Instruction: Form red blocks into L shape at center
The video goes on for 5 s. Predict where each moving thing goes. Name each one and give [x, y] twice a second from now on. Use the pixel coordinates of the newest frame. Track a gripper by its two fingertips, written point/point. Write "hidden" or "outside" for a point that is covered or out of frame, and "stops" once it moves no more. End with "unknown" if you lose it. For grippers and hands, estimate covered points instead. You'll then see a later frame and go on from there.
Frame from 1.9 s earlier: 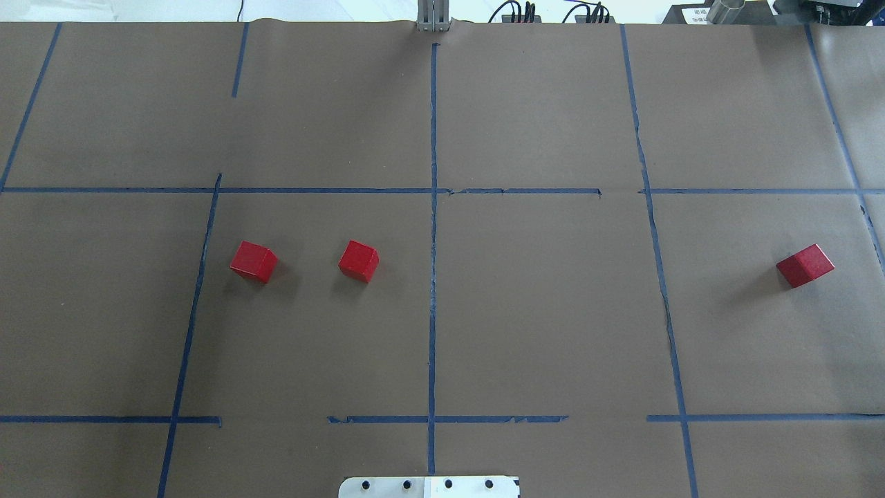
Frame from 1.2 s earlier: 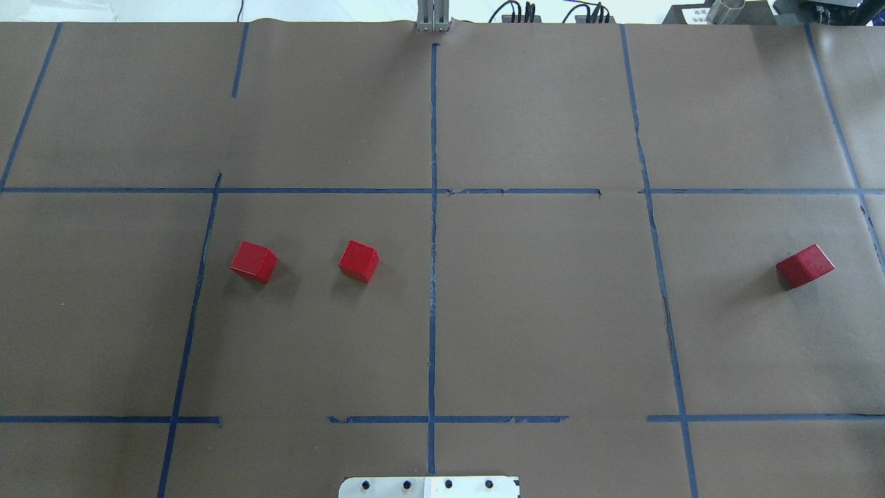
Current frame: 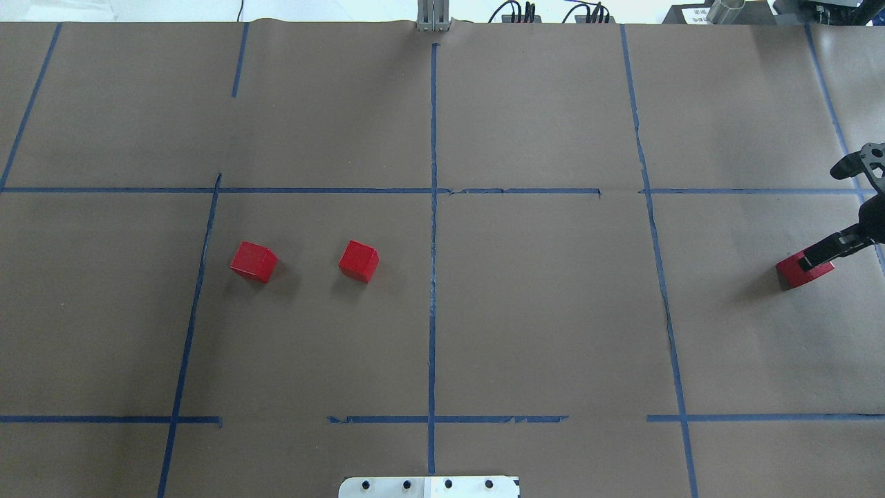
red block: [805, 266] [805, 266] [805, 266] [788, 260] [693, 262] [553, 272] [444, 281] [440, 290] [435, 299] stops
robot's right gripper: [797, 269]/[838, 253] [786, 270]/[826, 254] [777, 279]/[814, 262] [774, 273]/[798, 262] [671, 254]/[698, 249] [507, 261]/[537, 264] [424, 283]/[454, 289] [417, 302]/[447, 305] stops

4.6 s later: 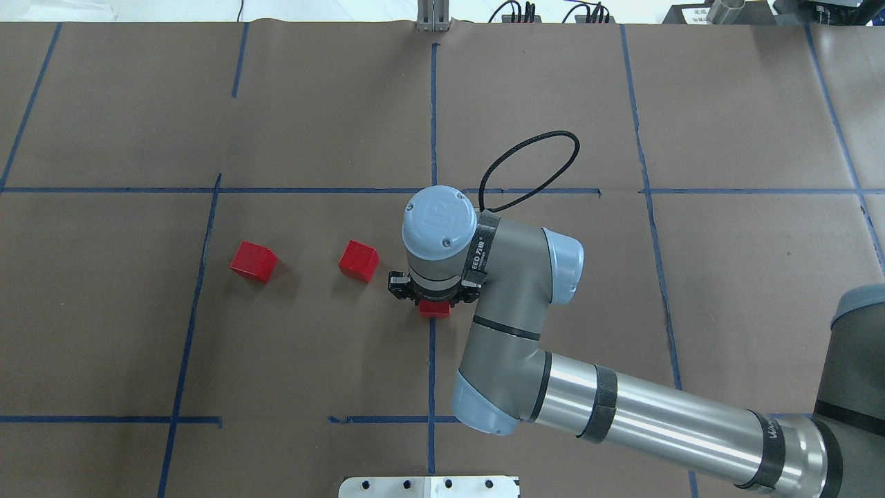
robot's left gripper: outside outside outside outside outside outside outside outside [84, 177]/[127, 193] [227, 206]/[276, 222] [288, 239]/[339, 252]
robot's right gripper: [417, 304]/[447, 306] [416, 304]/[447, 306] [415, 306]/[447, 308] [403, 300]/[452, 302] [430, 232]/[487, 235] [566, 173]/[622, 169] [749, 183]/[800, 168] outside outside outside outside

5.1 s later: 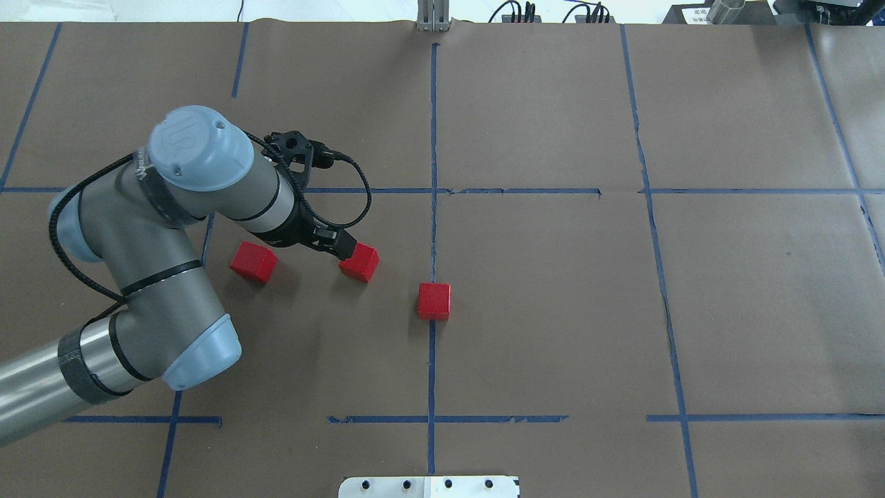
red block: [358, 261] [358, 261] [358, 261] [360, 261] [366, 258] [379, 257] [415, 261] [433, 266] stops
robot's left gripper: [296, 241]/[346, 255] [321, 247]/[371, 260] [328, 247]/[376, 259] [333, 250]/[379, 262] [344, 258]/[378, 266] [371, 252]/[401, 256] [413, 254]/[443, 255] [422, 269]/[451, 270] stops

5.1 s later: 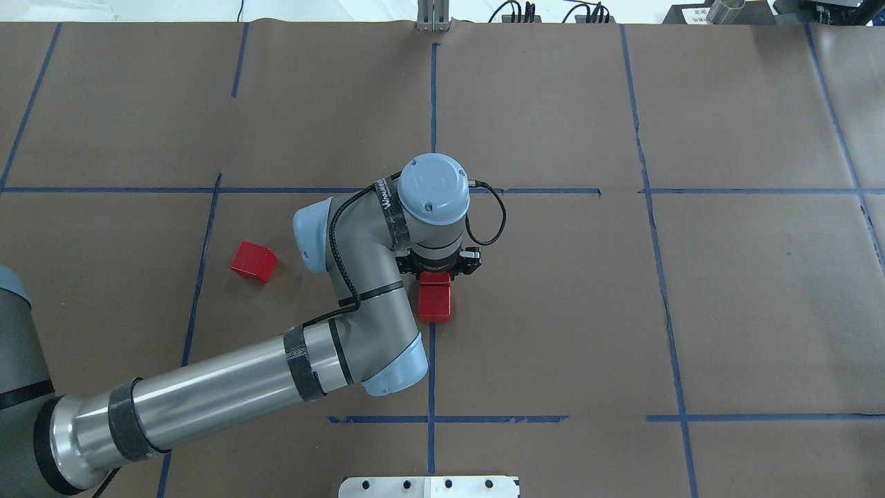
robot's left gripper: [423, 276]/[452, 276] [422, 276]/[452, 277] [423, 276]/[452, 276] [423, 276]/[452, 277] [423, 276]/[452, 277] [420, 276]/[454, 276] [417, 270]/[461, 271] [382, 231]/[435, 235] [287, 205]/[337, 220] [233, 215]/[281, 232] [227, 225]/[276, 239]

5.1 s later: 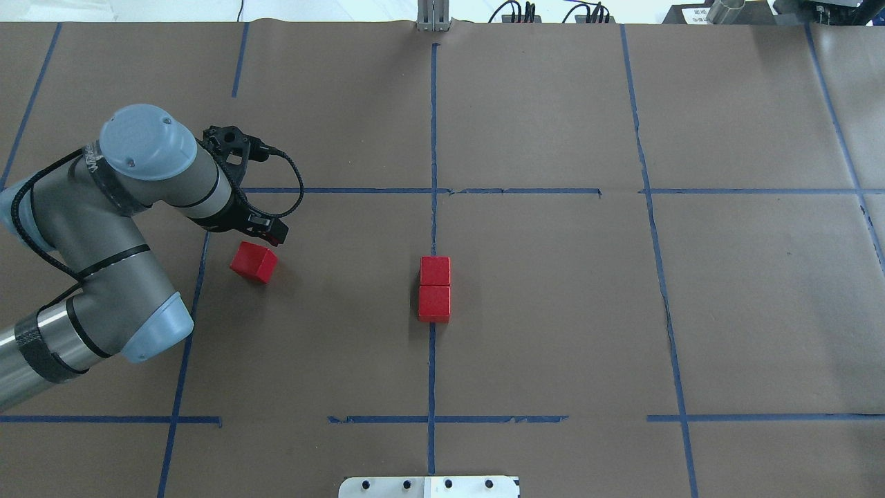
red block: [253, 261] [253, 261] [253, 261] [262, 261] [270, 260] [304, 246] [337, 254] [371, 264] [399, 273] stops
robot's left gripper: [229, 228]/[278, 242] [237, 243]/[285, 256] [242, 258]/[288, 271] [252, 265]/[281, 273] [260, 261]/[291, 265] [289, 257]/[316, 238] [337, 270]/[346, 239] [387, 273]/[389, 243] [402, 295]/[405, 265] stops

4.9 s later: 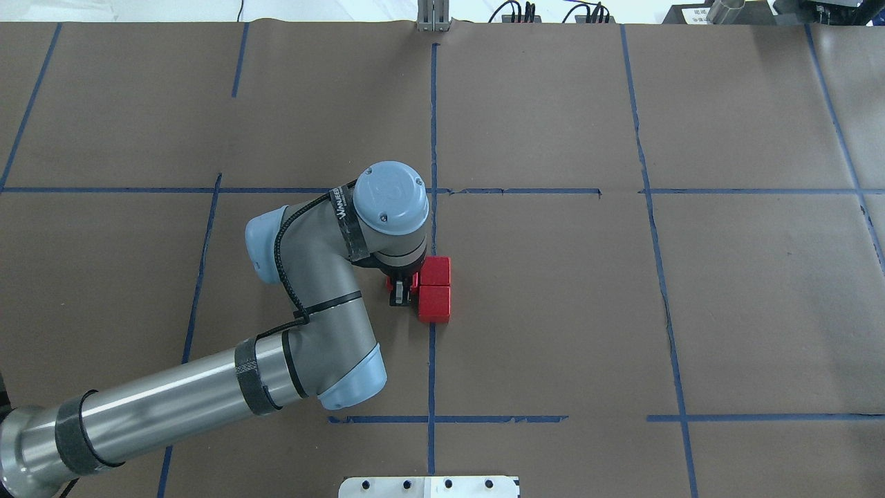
robot's left gripper: [405, 294]/[407, 265] [406, 292]/[407, 263] [407, 292]/[409, 263] [406, 292]/[408, 263] [405, 292]/[408, 263] [406, 292]/[409, 263] [408, 292]/[411, 263] [406, 295]/[410, 258] [405, 296]/[412, 247] [380, 282]/[400, 233] [293, 267]/[336, 225]

